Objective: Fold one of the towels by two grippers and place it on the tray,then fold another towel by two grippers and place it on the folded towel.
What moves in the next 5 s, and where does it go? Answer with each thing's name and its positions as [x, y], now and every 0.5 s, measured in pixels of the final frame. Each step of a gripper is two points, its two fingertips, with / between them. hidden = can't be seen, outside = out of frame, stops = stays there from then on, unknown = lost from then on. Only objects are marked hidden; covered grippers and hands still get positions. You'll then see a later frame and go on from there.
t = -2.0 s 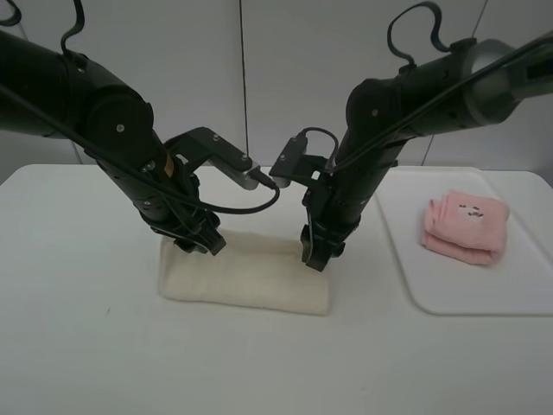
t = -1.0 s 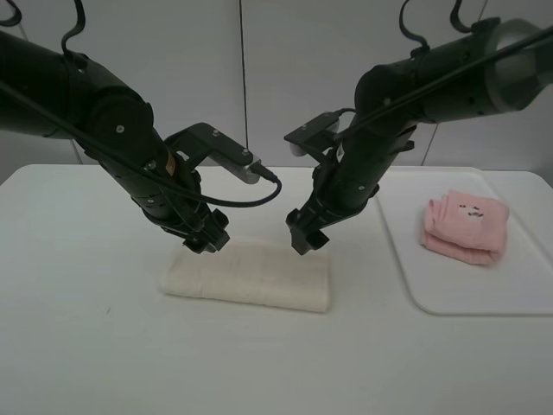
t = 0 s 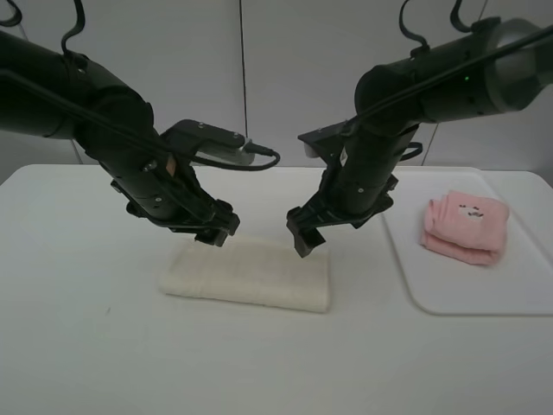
cream towel: [246, 274] [246, 274] [246, 274] [246, 274] [246, 274] [246, 274] [246, 274] [246, 275] [248, 275] [262, 276] [280, 277]
left gripper: [213, 245]/[152, 223] [200, 256]/[143, 243] [187, 268]/[133, 263] [180, 277]/[128, 276] [180, 284]/[129, 282] [180, 284]/[129, 283] [180, 284]/[129, 283] [180, 285]/[129, 283] [181, 285]/[130, 284] [188, 279]/[137, 278] [209, 265]/[160, 269]
right gripper: [303, 257]/[357, 228] [301, 255]/[356, 228] [299, 253]/[355, 228] [296, 252]/[354, 228] [294, 257]/[355, 240] [286, 276]/[348, 268] [272, 278]/[331, 279] [285, 283]/[320, 279] [297, 286]/[317, 278] [312, 286]/[330, 277] [329, 284]/[347, 274]

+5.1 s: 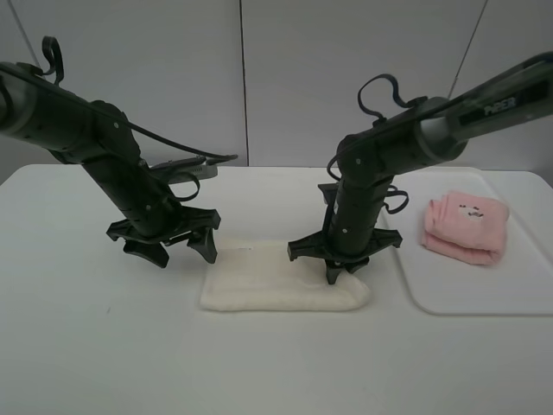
cream towel: [283, 277] [283, 277] [283, 277] [283, 277] [283, 273] [279, 268] [268, 268] [258, 269] [245, 265] stops
left gripper: [213, 263]/[164, 267] [225, 265]/[177, 265] [213, 272]/[164, 269] [213, 276]/[164, 273] [213, 281]/[164, 278] stops
right gripper: [332, 284]/[350, 273] [332, 284]/[350, 273] [332, 284]/[350, 273] [332, 284]/[350, 273] [331, 271]/[349, 261] [319, 254]/[338, 246] [295, 254]/[315, 248] [271, 254]/[291, 250] [255, 246]/[276, 244] [253, 255]/[274, 253] [251, 255]/[273, 253]

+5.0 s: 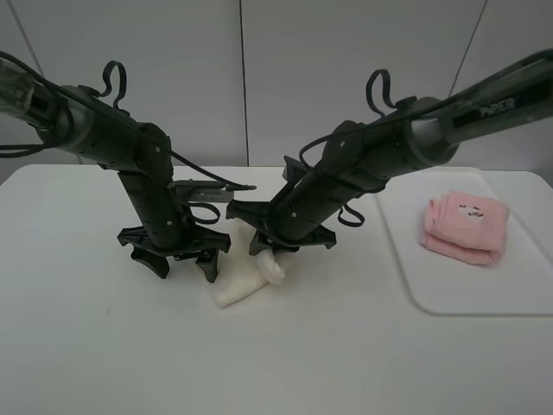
cream towel: [245, 267] [244, 267] [244, 266] [243, 266] [242, 265] [241, 265] [237, 265] [232, 265] stops
left gripper: [213, 282]/[164, 278] [213, 282]/[164, 278] [213, 282]/[164, 278] [209, 278]/[160, 273] [192, 258]/[140, 251] [169, 224]/[112, 215] [166, 211]/[107, 203] [163, 200]/[103, 192] [160, 200]/[100, 191] [159, 201]/[99, 191] [156, 204]/[95, 193]
right gripper: [251, 255]/[273, 253] [249, 251]/[273, 253] [240, 245]/[271, 253] [237, 244]/[269, 253] [237, 240]/[269, 249] [235, 239]/[268, 249] [214, 248]/[248, 256] [193, 256]/[227, 263] [212, 241]/[242, 237] [289, 261]/[306, 235] [283, 299]/[313, 260]

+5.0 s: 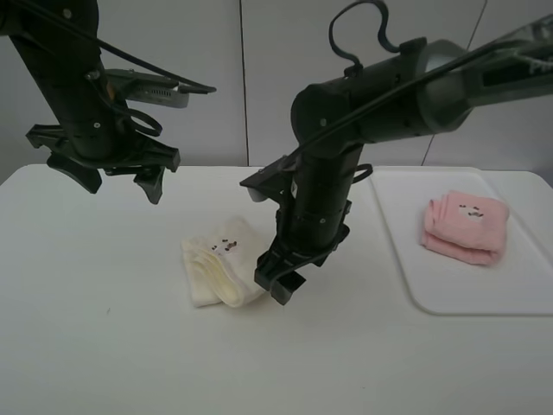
left gripper: [156, 204]/[94, 193] [155, 204]/[94, 192] [156, 201]/[96, 190] [158, 198]/[98, 187] [162, 192]/[104, 181] outside outside outside outside outside outside
right gripper: [283, 302]/[314, 262] [278, 305]/[313, 260] [280, 306]/[314, 260] [281, 305]/[315, 260] [283, 305]/[316, 260] [287, 305]/[319, 259] [289, 306]/[321, 259] [289, 306]/[321, 259] [287, 306]/[322, 260] [284, 305]/[327, 262] [277, 302]/[314, 258]

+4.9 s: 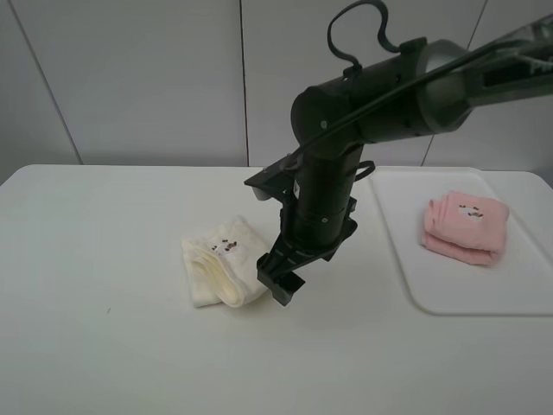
right gripper: [284, 304]/[322, 260] [242, 289]/[274, 248] [220, 286]/[253, 246] [197, 283]/[231, 245] [190, 283]/[220, 247] [199, 287]/[219, 252] [208, 291]/[219, 258] [212, 284]/[218, 268] [209, 273]/[214, 262] [202, 263]/[207, 253] [199, 269]/[204, 259]

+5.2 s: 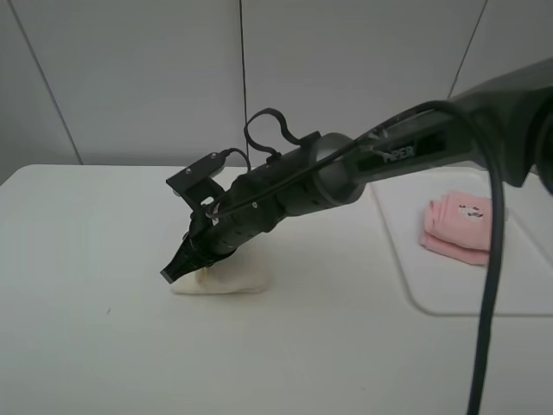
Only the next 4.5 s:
right gripper: [198, 271]/[203, 261] [197, 273]/[202, 263] [197, 277]/[202, 267] [197, 282]/[202, 271] [196, 282]/[202, 270] [193, 278]/[202, 261] [187, 261]/[202, 236] [195, 233]/[212, 212] [221, 238]/[246, 224] [247, 243]/[279, 237]

